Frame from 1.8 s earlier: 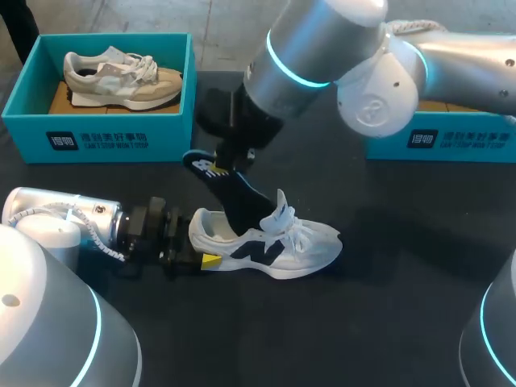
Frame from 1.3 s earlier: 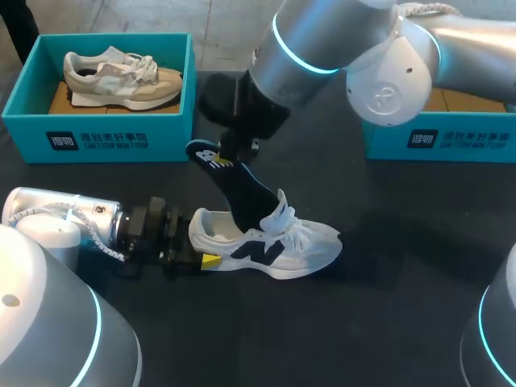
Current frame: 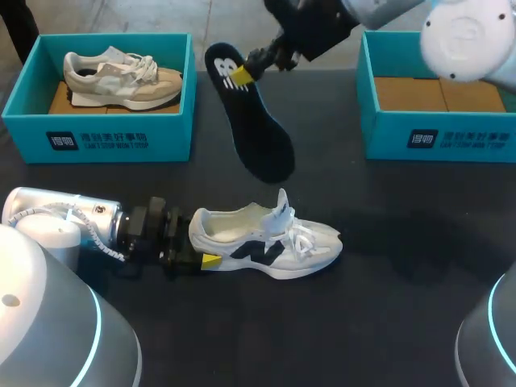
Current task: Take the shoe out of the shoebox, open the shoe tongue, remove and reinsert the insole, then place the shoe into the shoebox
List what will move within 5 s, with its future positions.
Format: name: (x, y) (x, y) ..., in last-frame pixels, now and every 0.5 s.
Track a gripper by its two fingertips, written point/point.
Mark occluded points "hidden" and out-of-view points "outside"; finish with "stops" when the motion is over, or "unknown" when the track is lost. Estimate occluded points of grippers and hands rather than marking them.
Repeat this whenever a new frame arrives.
black insole: (253, 118) (270, 90) (287, 80) (295, 68) (324, 49) (365, 33) (409, 17) (437, 7) (431, 8) (415, 11) (414, 12)
robot's right gripper: (234, 81)/(234, 80) (257, 46)/(257, 45) (280, 33)/(281, 32) (282, 26)/(282, 26) outside outside outside outside outside outside outside

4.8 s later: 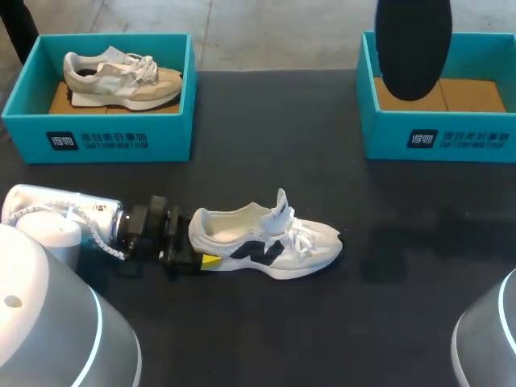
robot's left gripper: (223, 229)/(220, 258) (212, 223)/(211, 255) (198, 221)/(195, 254) (182, 214)/(179, 248) (168, 210)/(161, 247) (171, 204)/(162, 240) (174, 200)/(164, 236) (174, 200)/(165, 236) (183, 192)/(173, 228) (199, 185)/(189, 222) (207, 183)/(198, 219)

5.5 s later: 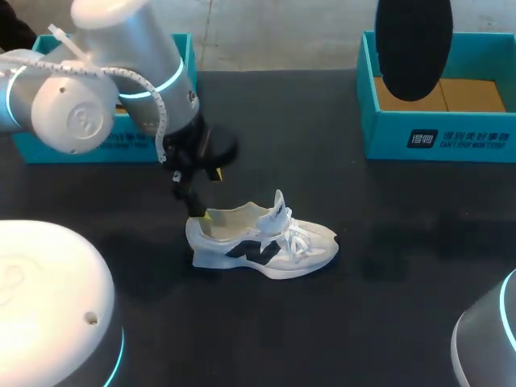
white sneaker with black logo: (261, 240) (261, 240) (261, 240) (262, 238) (261, 235) (259, 232) (252, 232) (235, 239) (219, 243) (213, 246) (229, 249)
robot's left gripper: (213, 181)/(204, 217) (240, 179)/(232, 214) (258, 184)/(251, 217) (259, 201)/(256, 220) (258, 211)/(257, 213) (256, 207)/(256, 209) (250, 208)/(249, 210) (239, 211)/(237, 212) (222, 218)/(220, 219) (216, 221)/(213, 221) (235, 226)/(232, 226)

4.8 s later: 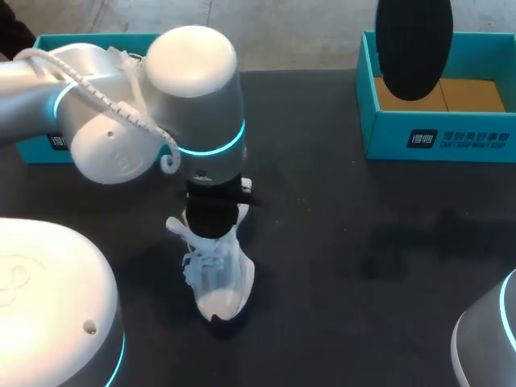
white sneaker with black logo: (218, 249) (245, 249) (258, 252) (263, 255) stops
robot's left gripper: (224, 224)/(222, 224) (250, 226)/(248, 225) (267, 232)/(265, 231) (274, 240)/(271, 239) (292, 238)/(264, 235) (304, 201)/(259, 207) (273, 165)/(231, 185) (243, 155)/(207, 182) (234, 152)/(208, 185) (229, 139)/(211, 167) (207, 130)/(205, 158)

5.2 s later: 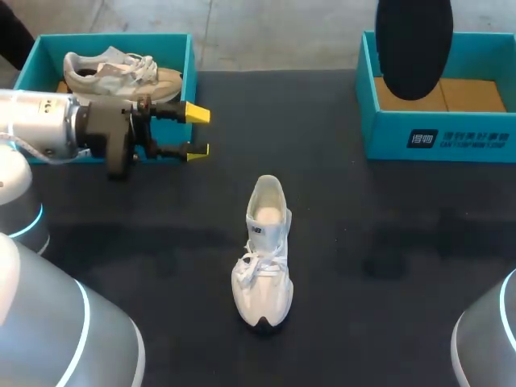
black insole: (414, 12) (414, 12) (384, 19) (354, 27) (326, 48) (318, 52) (298, 61) (297, 66) (284, 75) (280, 78) (265, 89)
robot's left gripper: (209, 122)/(207, 151) (212, 112)/(212, 143) stops
robot's right gripper: outside outside outside outside outside outside outside (296, 4)/(296, 6) (285, 18)/(285, 19) (281, 21)/(281, 22) (265, 36)/(266, 37)

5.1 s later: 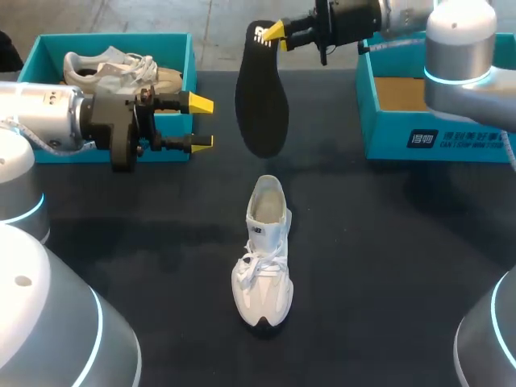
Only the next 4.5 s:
robot's left gripper: (212, 108)/(212, 139) (212, 108)/(212, 139) (210, 109)/(215, 141) (223, 106)/(230, 132) (235, 102)/(241, 126) (249, 97)/(253, 120) (259, 96)/(261, 109) (259, 96)/(260, 105) (258, 97)/(259, 103) (254, 97)/(255, 102)

